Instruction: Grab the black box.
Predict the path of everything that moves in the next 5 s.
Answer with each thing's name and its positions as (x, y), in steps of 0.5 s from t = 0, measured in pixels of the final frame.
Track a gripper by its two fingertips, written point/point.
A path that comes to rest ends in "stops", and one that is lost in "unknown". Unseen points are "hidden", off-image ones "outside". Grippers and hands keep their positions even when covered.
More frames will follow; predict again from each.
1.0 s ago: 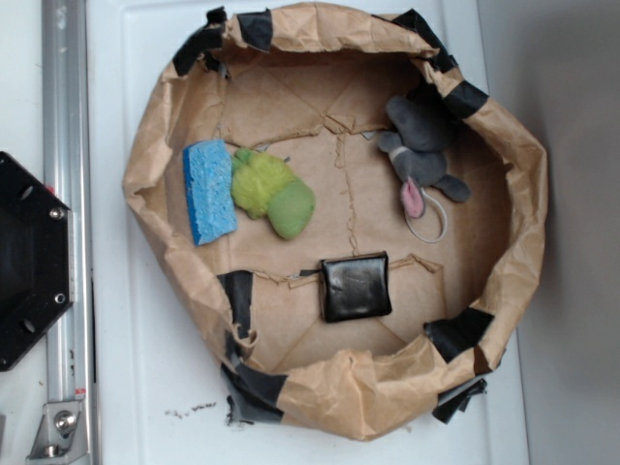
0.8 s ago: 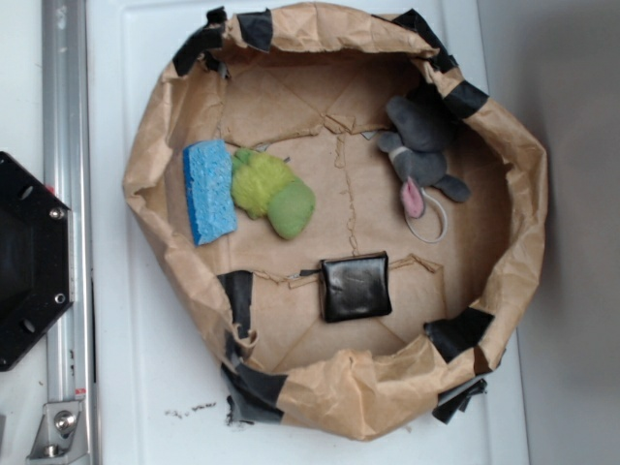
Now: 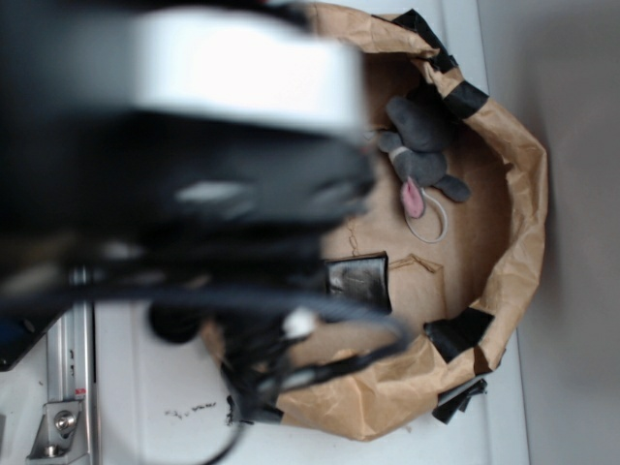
brown paper bag with black tape: (337, 221) (337, 221) (337, 221) (337, 221) (337, 221) (337, 221) (337, 221) (340, 222) (338, 221) (325, 211) (302, 194)
gray plush bunny: (422, 152) (422, 152) (422, 152) (422, 152) (422, 152) (422, 152) (422, 152) (422, 152) (422, 152) (414, 138) (399, 113)
blue sponge: hidden (209, 191) (209, 191) (209, 191) (209, 191) (209, 191) (209, 191) (209, 191) (209, 191) (203, 187) (192, 180)
robot's right gripper: (229, 146)/(273, 286) (293, 145)/(320, 255) (295, 144)/(321, 254) (312, 156)/(337, 253) (328, 200)/(345, 289) (338, 208)/(357, 294) (350, 242)/(368, 325) (365, 279)/(383, 360) (365, 270)/(380, 342) (323, 238)/(343, 296) (272, 185)/(300, 252)

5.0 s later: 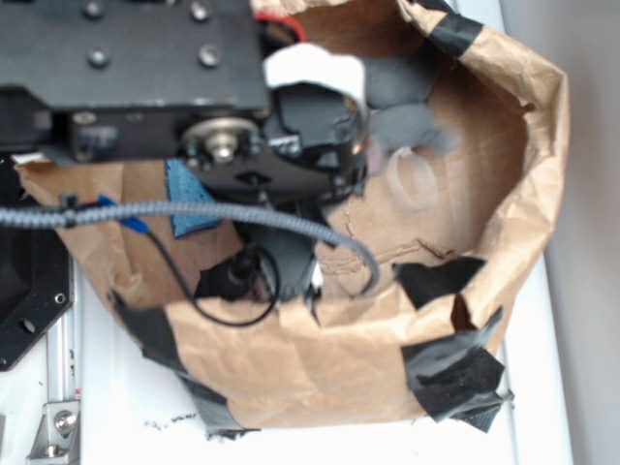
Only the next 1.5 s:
brown paper bag with black tape: (302, 194) (323, 199) (332, 201) (340, 216)
robot's right gripper: (272, 185)/(300, 252) (296, 167)/(326, 234) (316, 123)/(347, 186) (323, 165)/(350, 219)

